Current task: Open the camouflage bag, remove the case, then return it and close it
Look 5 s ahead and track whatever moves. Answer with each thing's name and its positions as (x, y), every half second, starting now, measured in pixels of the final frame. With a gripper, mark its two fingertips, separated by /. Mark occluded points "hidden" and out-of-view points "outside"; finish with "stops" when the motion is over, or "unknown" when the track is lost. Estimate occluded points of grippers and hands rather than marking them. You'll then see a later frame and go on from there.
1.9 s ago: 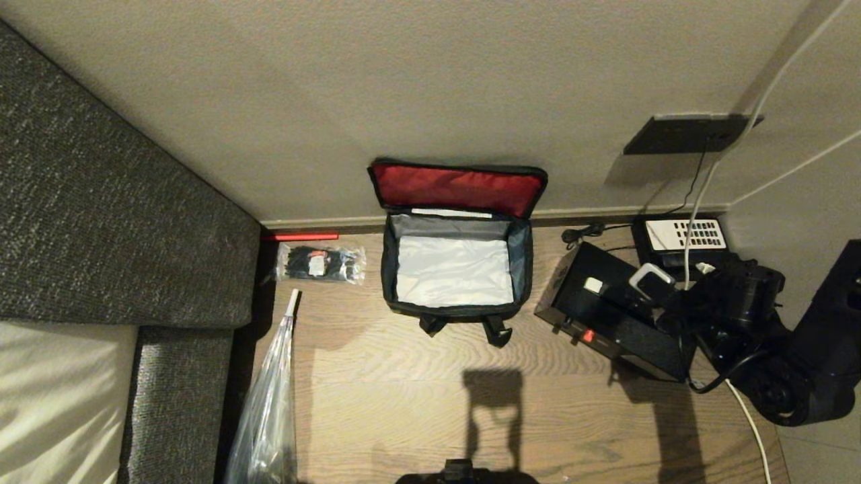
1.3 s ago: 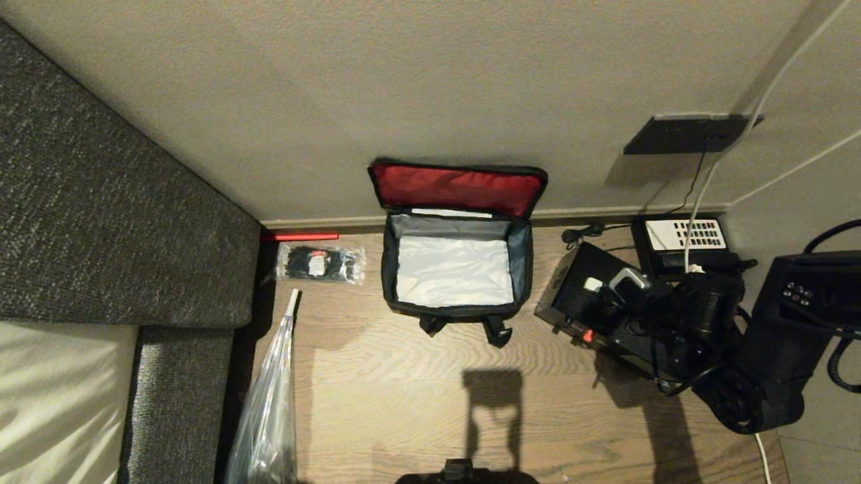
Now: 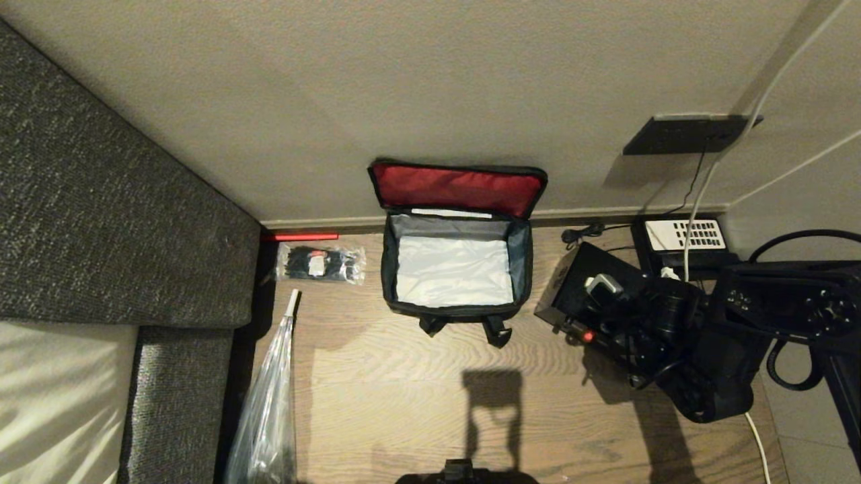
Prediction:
black case with red switch: (616, 313) (617, 309) (618, 309) (618, 309) (619, 308) (620, 307) (625, 282) (628, 258) (628, 244) (621, 251) (612, 231)
robot's right gripper: (629, 308)/(663, 269) (636, 294)/(671, 257) (636, 294)/(671, 257) (636, 295)/(663, 263) (645, 287)/(649, 283) (648, 282)/(650, 279) (670, 247)/(673, 243) (668, 218)/(671, 214) (655, 204)/(658, 199) (656, 206)/(659, 200) (644, 187)/(647, 181)

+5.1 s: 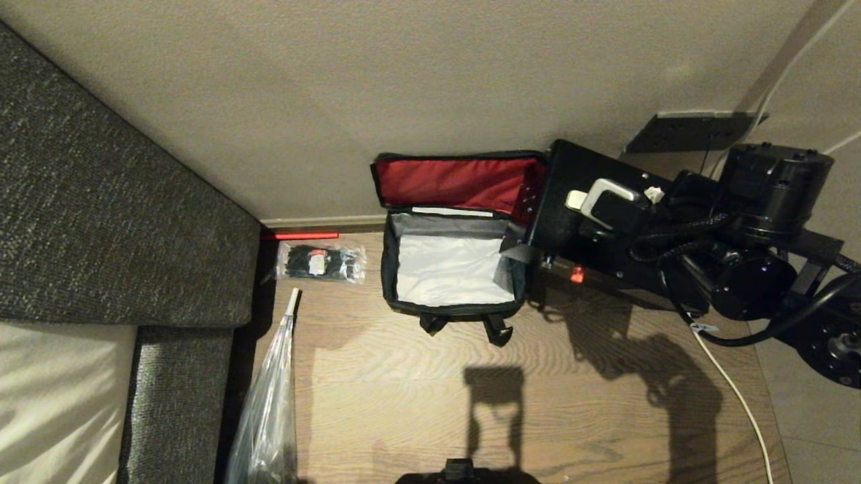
black case with red switch: (611, 229) (628, 246) (610, 260) (547, 256) (498, 252) (469, 248) (456, 247) (460, 245) (463, 250) (460, 263) (459, 271)
camouflage bag: (457, 250) (457, 251) (457, 251) (457, 251) (457, 251) (457, 251) (457, 251) (457, 251) (464, 253) (467, 262) (466, 268)
robot's right gripper: (645, 191)/(648, 186) (659, 197)/(663, 191) (635, 226)/(638, 220) (560, 219)/(562, 213) (503, 200)/(505, 194) (473, 208)/(475, 202) (453, 210)/(455, 205) (460, 205)/(461, 199) (465, 212)/(466, 207) (462, 226)/(463, 221) (460, 243)/(461, 239)

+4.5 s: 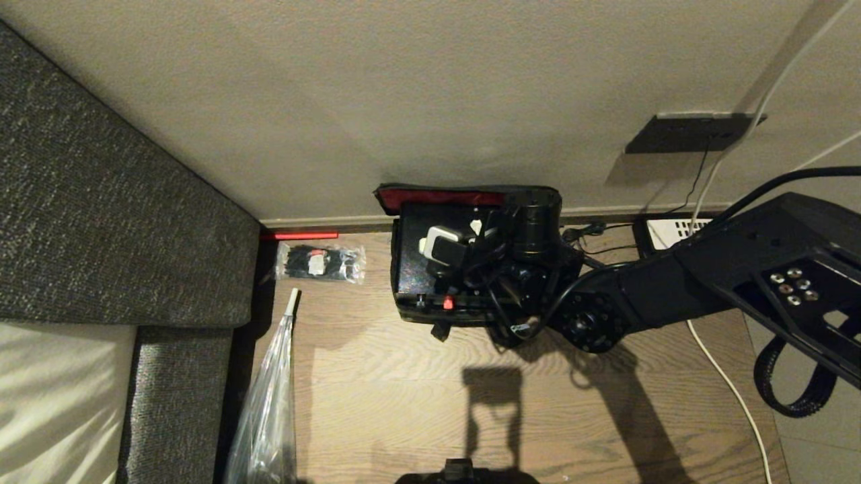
black case with red switch: (460, 263) (459, 272) (458, 280) (457, 288) stops
camouflage bag: (467, 262) (465, 268) (464, 274) (463, 280) stops
robot's right gripper: (462, 227)/(463, 222) (459, 245)/(460, 240) (454, 257)/(455, 253) (458, 279)/(466, 252) (483, 315)/(493, 267) (584, 325)/(608, 251) (843, 382)/(857, 368) outside outside outside outside

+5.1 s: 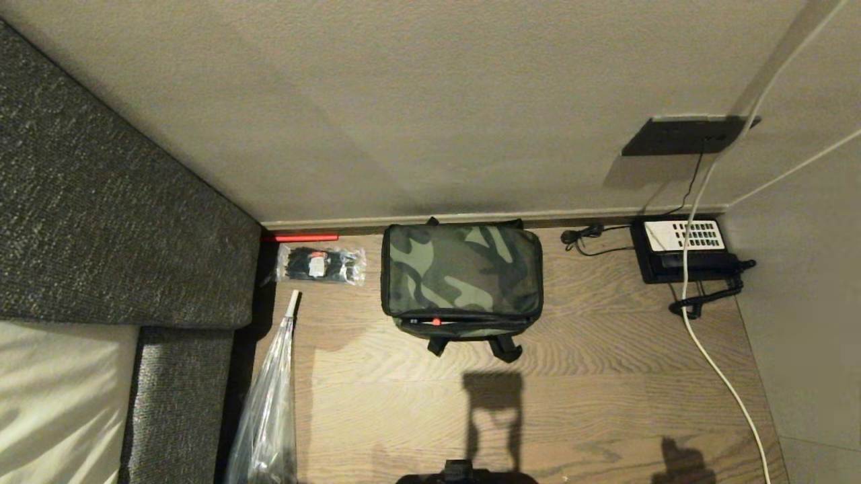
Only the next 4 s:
black case with red switch: (457, 288) (457, 298) (457, 309) (457, 321) (457, 337) (457, 355) (457, 374) (457, 393) (457, 413)
camouflage bag: (461, 282) (461, 294) (460, 305) (460, 318) (460, 336) (459, 355) (459, 375) (459, 395) (459, 415)

